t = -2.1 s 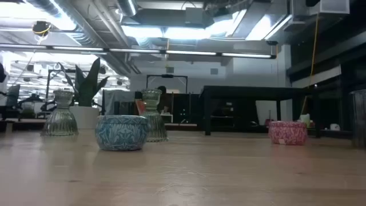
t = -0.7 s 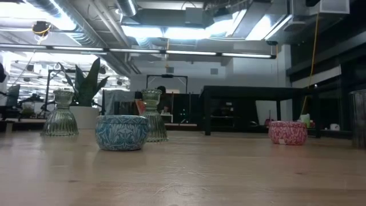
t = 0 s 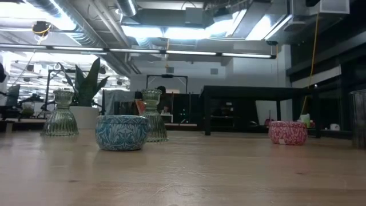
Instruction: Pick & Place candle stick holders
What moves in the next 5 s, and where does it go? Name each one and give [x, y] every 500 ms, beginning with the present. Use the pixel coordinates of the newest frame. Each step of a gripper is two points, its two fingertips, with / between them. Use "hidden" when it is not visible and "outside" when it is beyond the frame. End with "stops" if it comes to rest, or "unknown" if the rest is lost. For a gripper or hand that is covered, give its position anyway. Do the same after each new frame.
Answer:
robot's left gripper: outside outside outside outside outside outside outside outside outside [154, 3]/outside [148, 36]/[154, 29]

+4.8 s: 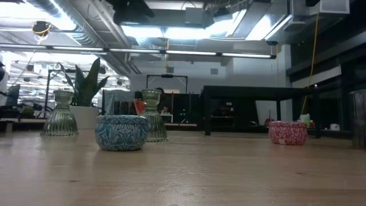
robot's left gripper: [150, 26]/[154, 19] [145, 51]/[153, 43] [139, 63]/[150, 55] [121, 73]/[132, 67] [115, 82]/[126, 77] [114, 97]/[126, 94] [113, 99]/[126, 96] [114, 97]/[127, 97] [109, 101]/[122, 99] [108, 108]/[122, 108] [113, 107]/[130, 104]

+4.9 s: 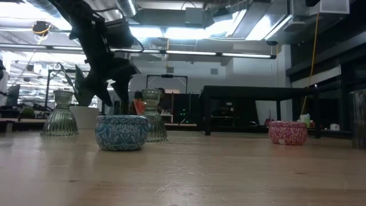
robot's left gripper: [113, 107]/[128, 105] [114, 109]/[131, 100] [119, 89]/[128, 84] [124, 87]/[129, 85] [123, 85]/[123, 83] [124, 79]/[122, 82] [126, 79]/[128, 82] [128, 80]/[131, 83] [140, 77]/[148, 78] [130, 84]/[129, 81] [130, 92]/[124, 91]

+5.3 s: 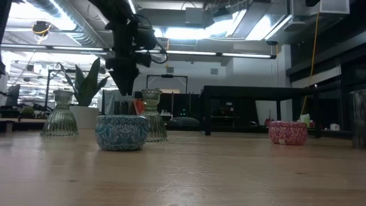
shiny metal cup with orange tag: [125, 117] [125, 117] [125, 117] [125, 117] [125, 117] [125, 114] [126, 107] [127, 100] [138, 89] [150, 77] [170, 72]
robot's left gripper: [131, 96]/[125, 96] [131, 102]/[124, 101] [131, 104]/[124, 104] [129, 107]/[122, 106] [132, 106]/[126, 106] [131, 106]/[126, 106] [130, 106]/[127, 106] [129, 93]/[130, 92] [140, 77]/[144, 73] [150, 67]/[155, 63] [169, 63]/[174, 60]

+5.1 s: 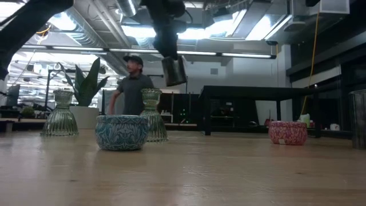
shiny metal cup with orange tag: [174, 71] [198, 61] [204, 69] [207, 71] [208, 71] [209, 72] [210, 72] [210, 71] [208, 74] [206, 76] [205, 77]
robot's left gripper: [172, 62]/[177, 59] [195, 52]/[197, 49] [201, 60]/[203, 56] [205, 62]/[207, 59] [206, 65]/[208, 60] [206, 65]/[208, 60] [207, 64]/[209, 60] [208, 63]/[210, 59] [208, 65]/[211, 60] [209, 65]/[212, 60] [209, 56]/[213, 52]

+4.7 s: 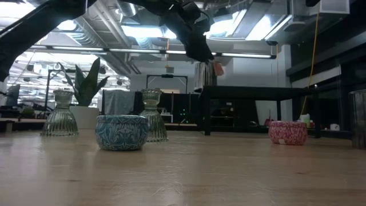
shiny metal cup with orange tag: [205, 77] [205, 78] [206, 79] [199, 87] [170, 116] stops
black four-legged shelf riser: [260, 110] [264, 110] [268, 110] [273, 110] [276, 110] stops
robot's left gripper: [210, 63]/[214, 58] [202, 56]/[207, 53] [193, 68]/[196, 66] [193, 71]/[194, 70] [194, 70]/[194, 70] [187, 73]/[187, 73] [180, 75]/[180, 75] [180, 72]/[180, 72] [174, 75]/[174, 75] [174, 75]/[174, 75] [182, 71]/[184, 69]

